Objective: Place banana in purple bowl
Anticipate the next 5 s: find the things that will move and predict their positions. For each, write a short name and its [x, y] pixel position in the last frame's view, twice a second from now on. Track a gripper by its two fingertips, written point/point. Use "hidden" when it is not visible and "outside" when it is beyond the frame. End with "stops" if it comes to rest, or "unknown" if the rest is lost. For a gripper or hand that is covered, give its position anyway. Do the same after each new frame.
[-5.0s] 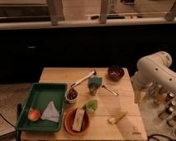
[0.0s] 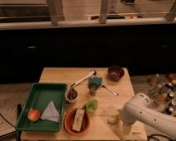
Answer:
yellow banana: [117, 118] [117, 118] [117, 118] [117, 118] [116, 117] [116, 117] [116, 118] [116, 119] [118, 119] [121, 115] [123, 111]
robot's right gripper: [125, 134]/[119, 112] [126, 134]/[120, 113] [127, 135]/[121, 114] [128, 136]/[122, 114] [129, 136]/[122, 114] [126, 133]/[121, 113] [124, 126]/[122, 117] [123, 122]/[123, 120] [126, 121]/[126, 119] [129, 116]/[129, 115] [131, 112]/[130, 111]

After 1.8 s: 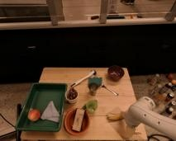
yellow banana: [116, 117] [116, 117] [116, 117] [116, 119] [117, 120] [119, 116] [122, 113] [123, 109] [122, 105] [121, 101] [121, 97]
robot's right gripper: [129, 136]/[123, 115] [127, 134]/[121, 113] [125, 129]/[122, 115] [123, 122]/[123, 120] [124, 122]/[124, 121] [129, 118]/[128, 116] [130, 114]/[130, 112] [131, 108]/[131, 107] [131, 100]/[131, 99] [130, 93]/[130, 92] [129, 88]/[129, 87]

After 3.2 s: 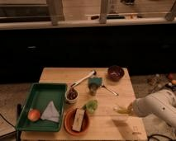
yellow banana: [123, 111] [123, 107] [122, 103] [121, 99] [120, 95] [120, 91] [119, 88] [118, 84] [117, 80] [117, 76] [116, 72]
robot's right gripper: [131, 112]/[130, 111] [132, 105]/[132, 104] [130, 96]/[130, 95] [129, 91]/[129, 90] [128, 87]/[128, 86] [127, 83]/[127, 82] [126, 78]/[126, 77] [125, 75]/[125, 74] [124, 74]/[124, 73] [122, 73]/[122, 72] [121, 73]/[121, 72]

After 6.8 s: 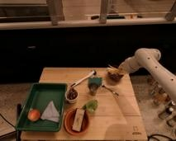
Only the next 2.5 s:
robot's right gripper: [121, 72]/[120, 71] [121, 72]/[121, 71] [120, 71]/[120, 70] [120, 76]/[119, 67] [121, 79]/[121, 64] [122, 78]/[122, 63]

